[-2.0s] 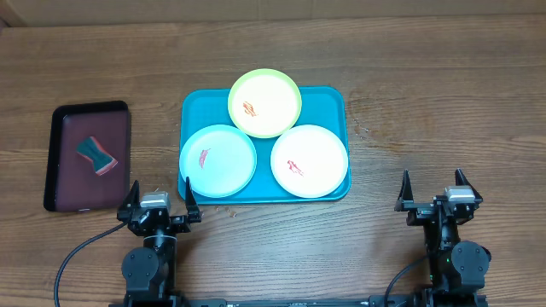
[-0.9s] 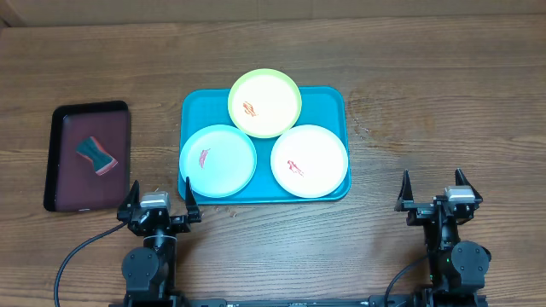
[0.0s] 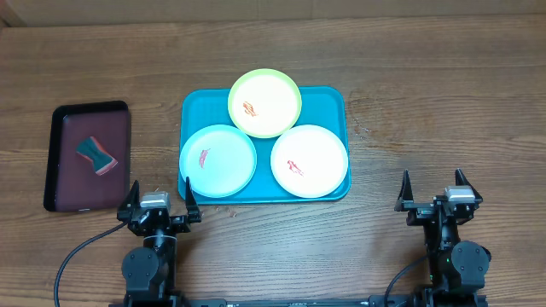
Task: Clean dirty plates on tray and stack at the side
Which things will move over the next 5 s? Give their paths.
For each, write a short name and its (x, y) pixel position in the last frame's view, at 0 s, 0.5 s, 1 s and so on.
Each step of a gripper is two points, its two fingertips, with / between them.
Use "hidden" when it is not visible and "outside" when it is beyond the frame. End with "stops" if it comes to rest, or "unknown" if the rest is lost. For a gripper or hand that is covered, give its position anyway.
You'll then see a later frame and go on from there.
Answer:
robot's left gripper: (139, 182)/(186, 179) (152, 165)/(202, 183) (131, 139)/(187, 145) (117, 115)/(162, 99) (51, 144)/(85, 113) (63, 159)/(89, 129) (85, 160)/(103, 141) (85, 169)/(110, 147) (104, 170)/(106, 169) (84, 171)/(113, 145) (93, 151)/(95, 150)

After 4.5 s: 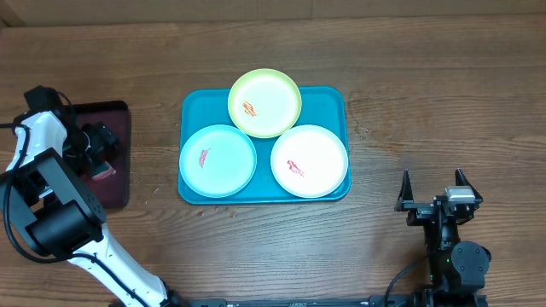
green and pink sponge: (97, 162) (98, 164) (99, 166) (100, 169) (101, 167) (100, 167) (101, 168) (98, 167) (91, 159) (84, 151) (91, 159)
robot's left gripper: (84, 171)/(113, 145) (93, 151)/(95, 150) (101, 174)/(108, 168) (89, 185)/(118, 163) (95, 180)/(113, 166) (92, 154)/(94, 153) (94, 181)/(114, 165) (85, 179)/(115, 154) (99, 165)/(99, 165) (84, 149)/(85, 149) (85, 169)/(105, 149)

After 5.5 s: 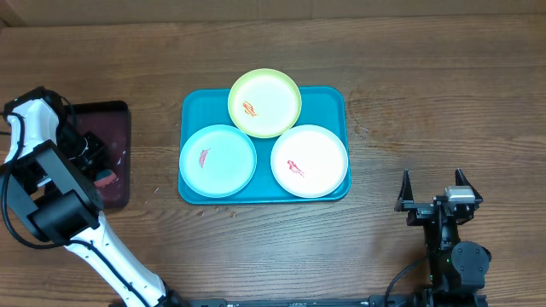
green and pink sponge: (101, 168) (100, 168) (100, 168) (98, 165) (98, 164) (100, 167) (96, 162) (70, 116) (62, 119) (57, 121) (66, 120)
robot's left gripper: (99, 180)/(109, 171) (86, 181)/(112, 160) (102, 180)/(103, 179) (83, 176)/(112, 150) (96, 164)/(103, 157) (92, 178)/(113, 158) (98, 165)/(98, 165) (70, 117)/(70, 117) (94, 149)/(94, 149) (71, 138)/(72, 138) (63, 121)/(63, 121)

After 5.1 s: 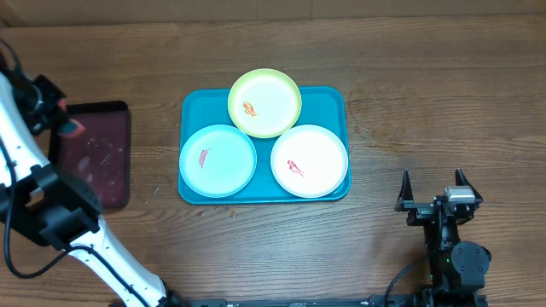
green and pink sponge: (67, 119) (134, 142) (191, 138) (222, 145) (229, 160) stops
robot's left gripper: (68, 121)/(68, 120) (84, 129)/(84, 129) (163, 108)/(164, 108) (233, 157)/(233, 157) (210, 149)/(236, 146) (129, 114)/(171, 92) (138, 136)/(177, 115) (146, 135)/(184, 113) (147, 136)/(185, 113) (151, 133)/(182, 116) (151, 132)/(181, 115)
robot's right gripper: (406, 171)/(455, 170) (406, 171)/(455, 170) (406, 171)/(455, 170) (406, 171)/(455, 170) (406, 171)/(455, 170) (407, 168)/(457, 167) (408, 193)/(456, 161) (383, 115)/(417, 99) (283, 116)/(325, 118) (253, 138)/(270, 139) (252, 147)/(268, 147)

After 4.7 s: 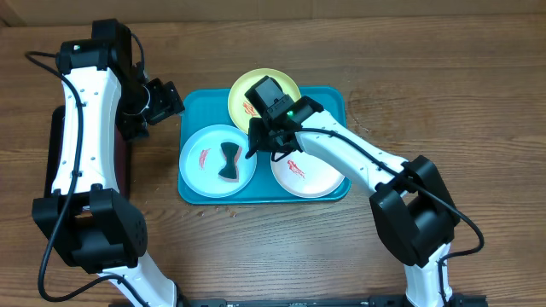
green and pink sponge: (229, 161) (229, 161) (229, 161) (229, 161) (227, 161) (219, 162) (211, 163) (207, 140) (219, 149) (212, 156) (215, 163)
robot's left gripper: (150, 134)/(183, 114) (152, 132)/(180, 115) (194, 136)/(222, 126) (212, 154)/(231, 148) (221, 159)/(239, 154) (228, 164)/(237, 162) (215, 164)/(215, 164) (195, 132)/(195, 132) (223, 150)/(223, 150) (192, 158)/(192, 158) (229, 161)/(229, 161)
robot's right gripper: (254, 142)/(271, 143) (248, 156)/(263, 156) (254, 160)/(263, 160) stops

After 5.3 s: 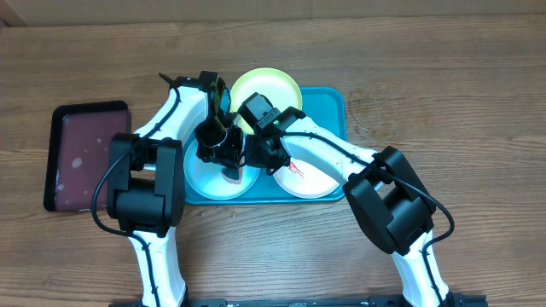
green and pink sponge: (232, 169) (211, 175) (207, 172) (203, 169) (205, 164) (218, 156) (216, 155) (208, 152) (227, 157) (215, 164) (195, 161)
robot's left gripper: (237, 167)/(238, 167) (207, 174)/(208, 174) (231, 160)/(231, 160) (222, 165)/(223, 165) (191, 167)/(192, 167) (220, 154)/(220, 154) (212, 154)/(212, 154) (202, 152)/(202, 152) (236, 153)/(236, 153) (207, 178)/(207, 178) (203, 146)/(203, 146)

